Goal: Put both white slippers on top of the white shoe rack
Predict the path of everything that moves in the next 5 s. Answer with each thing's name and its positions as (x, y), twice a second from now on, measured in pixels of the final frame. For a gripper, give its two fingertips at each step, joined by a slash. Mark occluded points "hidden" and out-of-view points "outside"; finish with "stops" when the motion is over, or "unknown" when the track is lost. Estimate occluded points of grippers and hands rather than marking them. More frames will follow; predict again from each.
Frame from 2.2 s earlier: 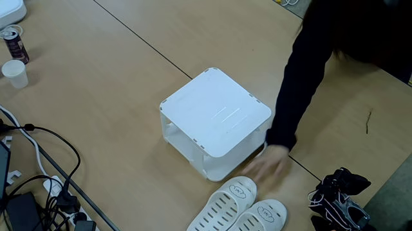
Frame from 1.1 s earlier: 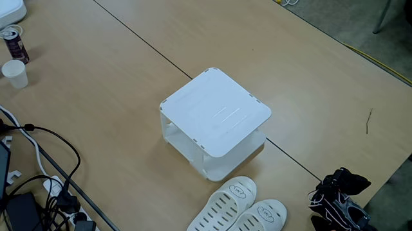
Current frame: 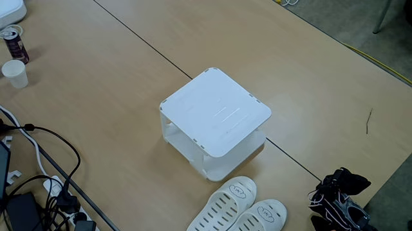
gripper: (367, 179)/(367, 178) (345, 145)/(344, 144) (302, 104)/(301, 104) (275, 136)/(275, 136) (253, 180)/(254, 181) (258, 184)/(259, 186) (258, 201)/(259, 203) (258, 228)/(260, 228) (260, 230)/outside outside outside

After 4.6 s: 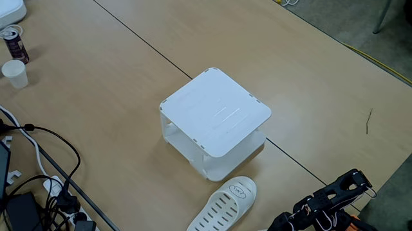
white slipper: hidden hidden hidden hidden hidden (235, 230) (204, 212) (197, 145) (198, 126) (199, 122) (200, 119)
gripper: outside outside outside outside outside outside (228, 213)/(228, 214) (222, 135)/(222, 135) (227, 115)/(227, 116) (218, 113)/(218, 114) (217, 113)/(216, 118)

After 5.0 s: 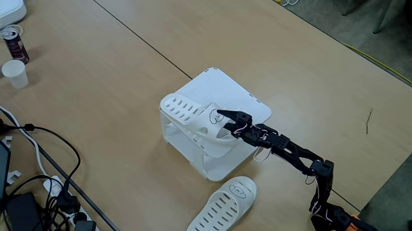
white slipper: (223, 207) (223, 207) (223, 207) (223, 207) (223, 207) (223, 207) (223, 207) (223, 207) (218, 216) (218, 220) (218, 220)
gripper: (217, 113)/(216, 118) (211, 123)/(210, 129) (215, 128)/(215, 134) (223, 119)/(223, 126) (233, 122)/(232, 129) (268, 133)/(268, 139) (252, 165)/(254, 172) (244, 178)/(247, 185) (237, 201)/(240, 206) (237, 214)/(241, 219) (240, 205)/(244, 210)

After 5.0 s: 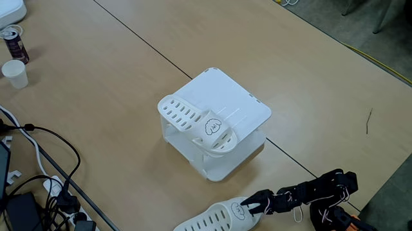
white slipper: (218, 220) (217, 221) (215, 223) (213, 225) (207, 224) (199, 214) (202, 169) (223, 98) (235, 84) (227, 91) (226, 96)
gripper: (240, 205)/(244, 210) (239, 202)/(242, 208) (233, 210)/(237, 215) (232, 218)/(236, 222) (228, 215)/(228, 215) (223, 205)/(223, 205) (224, 163)/(224, 164) (254, 99)/(253, 99) (255, 89)/(254, 90) (249, 93)/(248, 94) (246, 99)/(245, 103)

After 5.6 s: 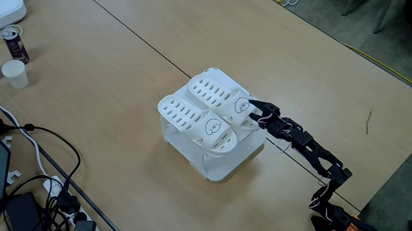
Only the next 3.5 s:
gripper: (249, 102)/(248, 110) (265, 109)/(264, 110) (266, 119)/(265, 120) (265, 120)/(265, 120) (278, 136)/(277, 136) (318, 139)/(318, 139) (365, 175)/(364, 174) (368, 179)/(368, 179)

